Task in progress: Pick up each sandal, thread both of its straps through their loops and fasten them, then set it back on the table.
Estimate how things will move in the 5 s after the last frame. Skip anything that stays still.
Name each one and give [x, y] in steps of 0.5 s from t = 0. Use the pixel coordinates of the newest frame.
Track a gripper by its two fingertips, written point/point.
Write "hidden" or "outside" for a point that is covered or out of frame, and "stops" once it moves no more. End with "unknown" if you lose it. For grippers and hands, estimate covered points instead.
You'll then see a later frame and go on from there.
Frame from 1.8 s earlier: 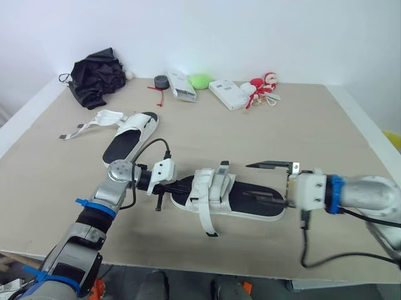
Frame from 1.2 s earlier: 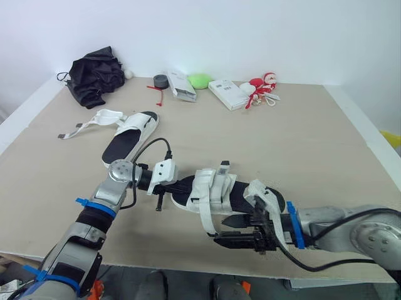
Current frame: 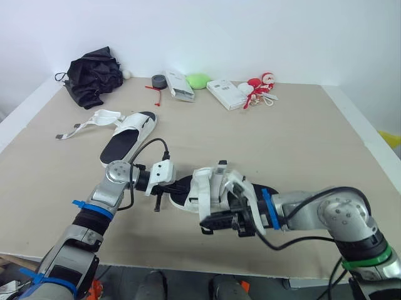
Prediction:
right gripper: [201, 221]/[200, 224] [189, 183]/[189, 186] [192, 186]/[191, 189] [192, 187]/[191, 190] [192, 188]/[191, 190] [192, 187]/[191, 189] [192, 193]/[191, 195] [189, 191]/[189, 193] [185, 183]/[185, 186] [187, 175]/[186, 177] [191, 176]/[190, 179]

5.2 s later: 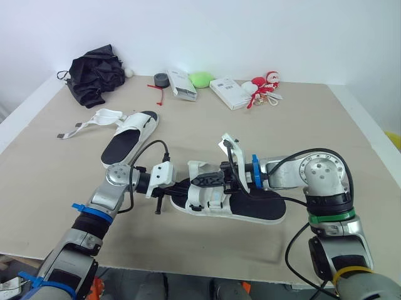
white sandal with black insole: [226, 197] [226, 197] [226, 197] [226, 198] [225, 198] [224, 198] [225, 201] [227, 207] [227, 206] [222, 194] [218, 183]
right gripper: [191, 180]/[190, 182] [194, 181]/[193, 183] [196, 184]/[195, 186] [197, 187]/[197, 189] [196, 190]/[196, 192] [195, 193]/[194, 196] [196, 199]/[196, 201] [200, 204]/[200, 211] [226, 194]/[235, 227] [217, 199]/[217, 224] [209, 204]/[200, 221]

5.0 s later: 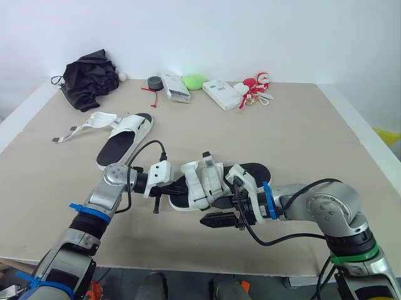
white sandal with black insole: [218, 183] [218, 183] [219, 184] [220, 184] [221, 185] [221, 186] [223, 186] [223, 185] [225, 185] [228, 185] [230, 186]
left gripper: [189, 191]/[188, 194] [189, 191]/[188, 194] [190, 191]/[189, 194] [190, 191]/[189, 194] [190, 190]/[189, 193] [191, 190]/[190, 193] [191, 190]/[190, 193] [192, 190]/[191, 193] [187, 186]/[186, 189] [178, 181]/[177, 184] [168, 176]/[167, 179]
right gripper: [209, 204]/[200, 221] [206, 205]/[196, 222] [202, 211]/[196, 225] [199, 225]/[199, 230] [193, 201]/[192, 206] [186, 178]/[186, 183] [186, 167]/[186, 171] [200, 140]/[199, 143] [217, 138]/[214, 143] [231, 162]/[226, 170] [244, 186]/[238, 198]

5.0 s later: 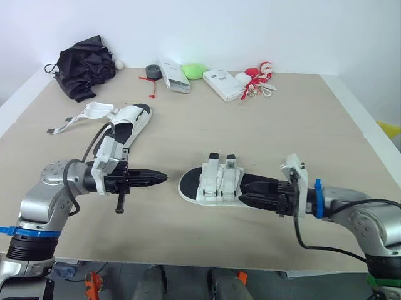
white sandal with black insole: [230, 186] [228, 184] [232, 179] [270, 159] [299, 145] [299, 145] [301, 146] stops
white sandal with black insole: [122, 130] [122, 130] [122, 130] [122, 130] [122, 130] [122, 130] [122, 130] [122, 130] [125, 129] [132, 127] [165, 144]
left gripper: [168, 176]/[167, 179] [165, 179]/[165, 182] [167, 181]/[167, 183] [179, 165]/[178, 168] [183, 147]/[182, 150] [173, 133]/[172, 136] [129, 126]/[137, 130] [126, 125]/[138, 130] [134, 120]/[145, 125] [143, 121]/[149, 124] [173, 151]/[175, 153]
right gripper: [244, 186]/[238, 198] [239, 187]/[225, 201] [224, 181]/[215, 188] [255, 149]/[248, 154] [280, 130]/[272, 135] [279, 138]/[265, 146] [227, 151]/[218, 168] [213, 153]/[204, 171] [215, 148]/[205, 165] [217, 136]/[206, 151] [224, 128]/[210, 144]

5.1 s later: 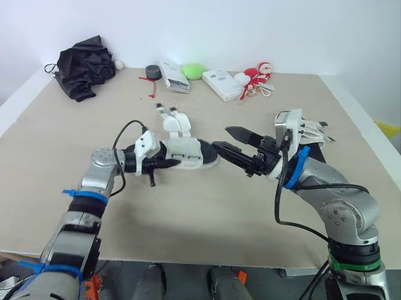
white sandal with black insole: [174, 151] [177, 163] [180, 175] stops
left gripper: [180, 160]/[181, 163] [182, 174]/[183, 176] [184, 187]/[185, 190] [186, 190]/[187, 192] [188, 189]/[188, 192] [183, 185]/[188, 195] [171, 165]/[176, 178] [165, 140]/[161, 144] [171, 136]/[168, 139] [177, 130]/[176, 134] [180, 125]/[179, 129]
right gripper: [225, 128]/[211, 144] [223, 153]/[214, 163] [220, 178]/[217, 182] [214, 181]/[213, 185] [208, 179]/[208, 182] stops

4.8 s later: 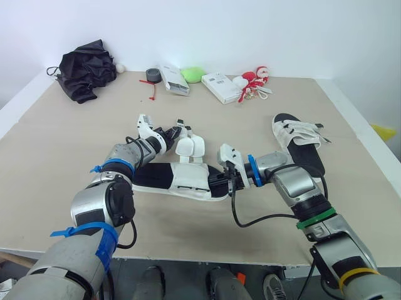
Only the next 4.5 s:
left gripper: [180, 127]/[180, 131] [180, 122]/[178, 126] [179, 117]/[177, 121] [183, 118]/[179, 126] [188, 122]/[182, 134] [191, 122]/[185, 137] [197, 121]/[189, 137] [200, 117]/[191, 133] [203, 112]/[194, 130] [204, 112]/[199, 129]

